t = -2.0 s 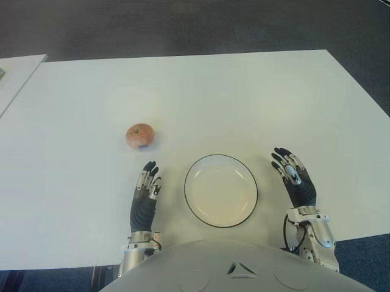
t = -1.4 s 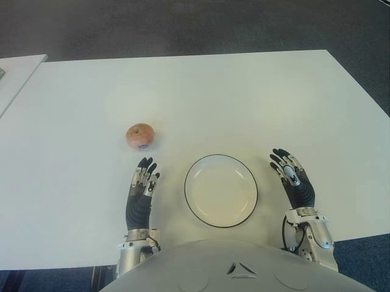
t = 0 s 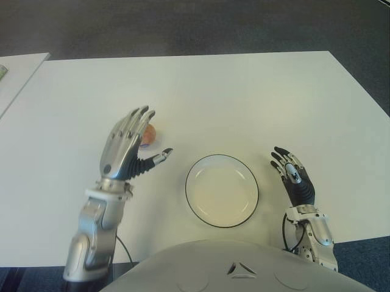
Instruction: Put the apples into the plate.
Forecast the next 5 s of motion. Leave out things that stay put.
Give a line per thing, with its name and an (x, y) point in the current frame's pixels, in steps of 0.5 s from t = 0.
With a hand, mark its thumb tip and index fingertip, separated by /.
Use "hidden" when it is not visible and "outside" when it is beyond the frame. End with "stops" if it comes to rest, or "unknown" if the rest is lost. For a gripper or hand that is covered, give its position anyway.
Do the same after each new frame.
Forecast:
red-yellow apple: (141, 136) (141, 136) (141, 136) (141, 136) (141, 136) (141, 136) (141, 135) (140, 132) (138, 130) stops
left robot hand: (172, 149)/(154, 111) (170, 144)/(159, 109) (169, 140)/(163, 108) (167, 143)/(163, 113) (164, 145)/(160, 116) (160, 145)/(156, 118) (156, 146)/(152, 118) (152, 146)/(147, 116) (151, 143)/(145, 114) (150, 141)/(143, 112) (154, 140)/(145, 113)
right robot hand: (288, 164)/(275, 147) (290, 165)/(276, 147) (292, 165)/(277, 147) (293, 166)/(278, 147) (294, 166)/(279, 147) (294, 166)/(280, 146) (295, 165)/(281, 146) (295, 165)/(281, 145) stops

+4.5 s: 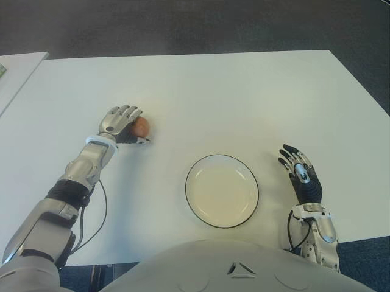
red-yellow apple: (136, 128) (139, 127) (141, 126) (141, 123) (142, 123) (147, 127) (161, 106) (194, 116) (232, 133) (245, 167) (245, 185)
left robot hand: (150, 141)/(143, 112) (154, 140)/(145, 113) (157, 139)/(147, 115) (158, 134)/(147, 113) (160, 135)/(147, 113) (165, 139)/(152, 116) (180, 122)/(166, 92) (211, 139)/(203, 99) (246, 164)/(246, 113) (252, 201)/(260, 148) (249, 220)/(260, 168)
right robot hand: (297, 165)/(283, 145) (298, 166)/(284, 146) (299, 167)/(285, 147) (302, 167)/(287, 147) (304, 165)/(288, 147) (305, 162)/(288, 145) (302, 157)/(285, 142) (299, 156)/(281, 141) (296, 156)/(277, 141) (290, 159)/(273, 142) (288, 160)/(271, 143)

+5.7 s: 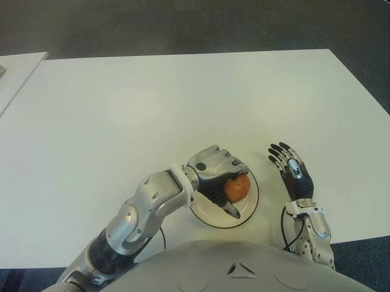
red-yellow apple: (234, 186) (230, 185) (227, 184) (227, 184) (229, 187) (227, 195) (231, 204) (241, 192) (237, 175) (234, 171) (236, 174)
left robot hand: (239, 217)/(247, 171) (236, 215)/(244, 170) (233, 212)/(240, 169) (234, 212)/(240, 169) (237, 215)/(241, 171) (238, 219)/(240, 175) (239, 217)/(248, 169) (239, 215)/(249, 166) (231, 196)/(234, 154) (196, 143)/(185, 120) (169, 149)/(164, 132)
right robot hand: (290, 160)/(271, 144) (290, 160)/(272, 144) (290, 160)/(273, 144) (290, 160)/(274, 144) (292, 159)/(274, 144) (293, 158)/(274, 144) (294, 157)/(274, 144) (295, 157)/(275, 144) (295, 157)/(276, 144) (296, 160)/(280, 144) (290, 161)/(284, 142)

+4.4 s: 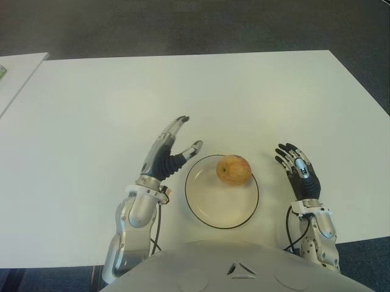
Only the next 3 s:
left robot hand: (202, 142)/(189, 118) (174, 148)/(168, 129) (157, 156)/(153, 141) (156, 167)/(149, 152) (159, 169)/(151, 155) (172, 168)/(166, 153) (177, 172)/(171, 155)
right robot hand: (297, 159)/(279, 144) (291, 161)/(283, 142) (284, 163)/(280, 142) (274, 168)/(268, 145) (271, 170)/(264, 145) (271, 167)/(262, 144) (269, 164)/(260, 144)

